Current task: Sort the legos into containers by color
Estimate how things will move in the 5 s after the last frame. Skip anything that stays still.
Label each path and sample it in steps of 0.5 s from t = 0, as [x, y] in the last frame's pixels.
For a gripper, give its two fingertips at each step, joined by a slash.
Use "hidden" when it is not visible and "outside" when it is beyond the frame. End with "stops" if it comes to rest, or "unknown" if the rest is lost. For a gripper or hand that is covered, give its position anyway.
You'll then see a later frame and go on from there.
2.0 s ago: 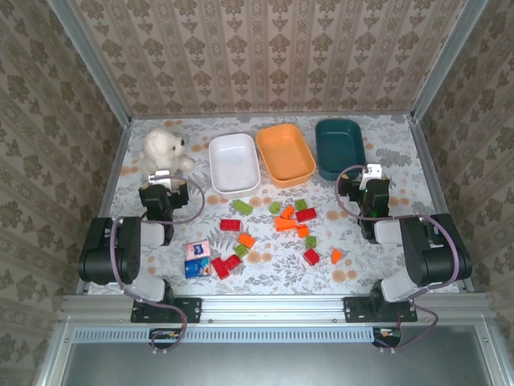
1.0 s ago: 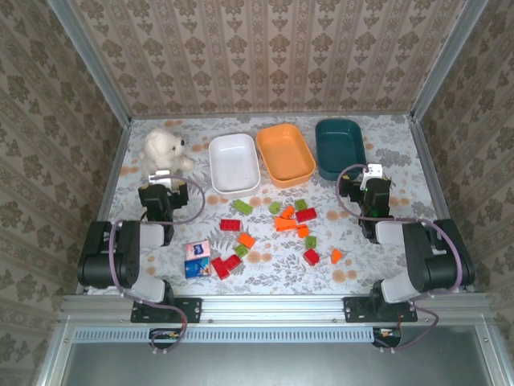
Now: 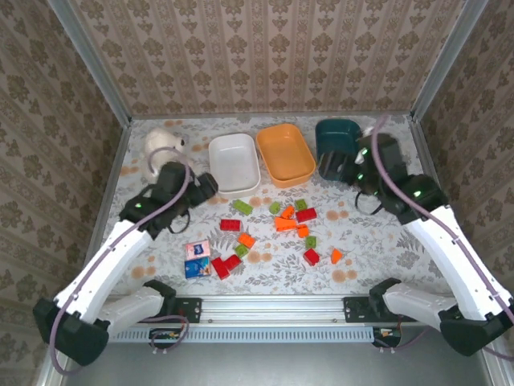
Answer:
long red lego brick: [230, 225] [231, 225] [232, 225] [234, 213] [236, 182] [237, 166] [236, 172] stops
robot's left gripper: [183, 198]/[208, 183] [208, 235]/[219, 215] [226, 232]/[233, 214] [230, 228]/[232, 220] [227, 172]/[233, 165] [230, 170]/[239, 166] [226, 159]/[245, 151] [223, 178]/[246, 174] [220, 206]/[243, 205] [222, 205]/[245, 203] [220, 197]/[243, 193]
robot's right gripper: [327, 160]/[355, 167] [281, 207]/[305, 202] [280, 212]/[303, 207] [280, 212]/[303, 206] [281, 201]/[305, 195] [287, 191]/[313, 187] [299, 197]/[324, 195] [328, 228]/[352, 236] [330, 250]/[345, 262] [331, 253]/[338, 259] [329, 173]/[337, 177]

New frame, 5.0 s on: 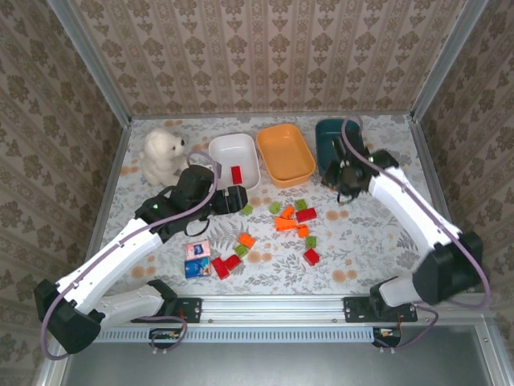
robot's left gripper: [220, 198]/[243, 195] [215, 195]/[239, 190] [209, 211]/[231, 203] [228, 218]/[245, 205] [237, 215]/[252, 202] [238, 215]/[248, 205] [235, 220]/[245, 212] [232, 219]/[244, 212] [235, 216]/[242, 213] [245, 220]/[252, 218] [273, 158]/[280, 156]
robot's right gripper: [329, 183]/[337, 187] [334, 145]/[340, 148] [328, 148]/[343, 156] [304, 141]/[324, 145] [321, 182]/[341, 185] [321, 187]/[342, 190] [322, 188]/[343, 192] [322, 189]/[343, 192] [322, 189]/[342, 193] [321, 189]/[342, 193] [325, 182]/[346, 186]

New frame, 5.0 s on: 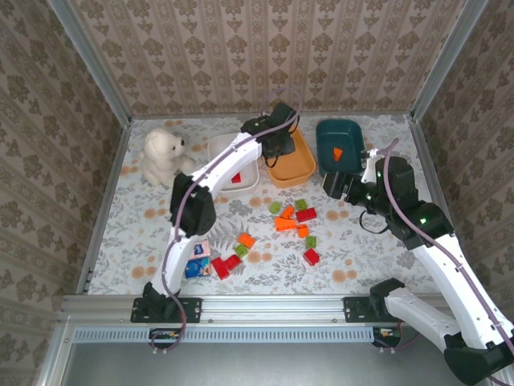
small orange lego brick: [303, 231] [303, 231] [303, 231] [303, 231] [303, 231] [303, 231] [303, 231] hidden [336, 164] [330, 166] hidden
robot's left gripper: [278, 150]/[284, 148] [279, 162]/[291, 158] [267, 137]/[286, 130] [199, 184]/[219, 173] [175, 228]/[194, 215] [180, 227]/[198, 214] [188, 222]/[207, 210] [201, 219]/[221, 208] [199, 223]/[219, 213] [202, 257]/[222, 247] [213, 280]/[233, 269]
robot's right gripper: [327, 179]/[348, 183] [331, 178]/[353, 184] [328, 168]/[350, 173] [279, 214]/[300, 205] [293, 231]/[317, 227] [297, 235]/[314, 232] [303, 225]/[312, 224] [336, 153]/[344, 155] [330, 163]/[339, 167] [326, 150]/[342, 156] [307, 179]/[326, 184]

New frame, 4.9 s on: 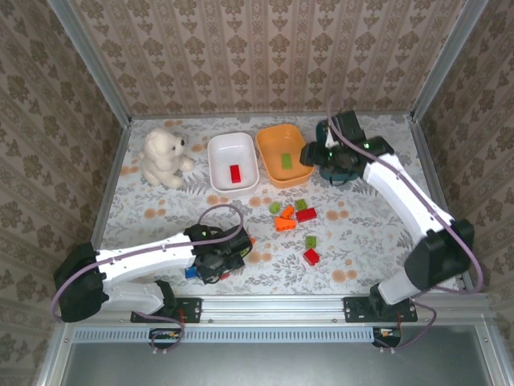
red lego brick: [220, 268] hidden hidden hidden [226, 182] [229, 181] [225, 182] [221, 183] stops
robot's left gripper: [214, 274]/[234, 264] [214, 283]/[232, 272] [213, 276]/[225, 269] [225, 259]/[234, 255] [220, 186]/[228, 182] [225, 177]/[232, 175] [223, 182]/[232, 180] [221, 173]/[238, 170] [214, 191]/[238, 186] [205, 226]/[230, 222] [206, 227]/[231, 222]
robot's right gripper: [306, 158]/[324, 163] [307, 195]/[325, 199] [300, 199]/[318, 203] [296, 192]/[314, 196] [296, 180]/[314, 183] [292, 177]/[309, 181] [290, 178]/[308, 183] [295, 186]/[314, 190] [311, 223]/[331, 225] [303, 242]/[323, 243] [308, 244]/[316, 244]

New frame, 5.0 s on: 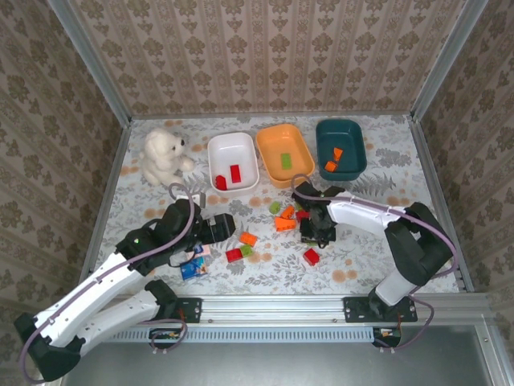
small green lego brick: [312, 241] hidden hidden hidden [299, 168] stops
short red lego brick: [234, 255] [234, 255] [234, 255] [234, 255] [234, 255] [234, 255] [234, 258] hidden [230, 177] [245, 177] [251, 179]
robot's left gripper: [206, 227]/[231, 222] [203, 220]/[228, 212] [201, 219]/[226, 210] [206, 237]/[230, 231] [225, 243]/[245, 256] [229, 245]/[247, 261] [229, 255]/[242, 263] [227, 252]/[235, 256] [219, 185]/[227, 183] [244, 176]/[251, 174] [241, 173]/[256, 167]
robot's right gripper: [308, 241]/[316, 242] [289, 164]/[298, 164] [292, 169]/[303, 169] [277, 151]/[296, 153] [295, 193]/[314, 193] [305, 198]/[324, 199] [306, 200]/[325, 201] [306, 199]/[326, 201] [295, 189]/[313, 190] [292, 188]/[310, 189] [298, 195]/[317, 197]

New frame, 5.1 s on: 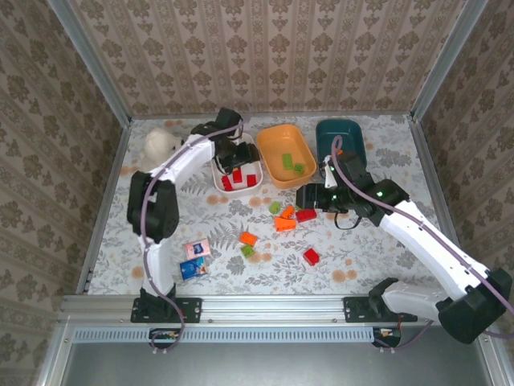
long orange lego brick: [285, 224] [285, 224] [285, 224] [285, 224] hidden [343, 153] [344, 157] [347, 159] stops
robot's left gripper: [239, 168]/[255, 161] [213, 207]/[233, 200] [198, 228]/[219, 219] [198, 228]/[218, 219] [222, 215]/[243, 210] [241, 199]/[263, 197] [239, 199]/[261, 197] [220, 199]/[242, 194] [194, 210]/[217, 203] [235, 226]/[256, 230] [300, 236]/[317, 252]
robot's right gripper: [299, 199]/[318, 201] [278, 232]/[307, 229] [271, 227]/[297, 224] [277, 225]/[294, 222] [321, 163]/[339, 169] [342, 141]/[352, 154] [344, 155]/[348, 169] [341, 130]/[346, 153] [320, 98]/[339, 117] [308, 195]/[334, 198] [343, 171]/[374, 174]

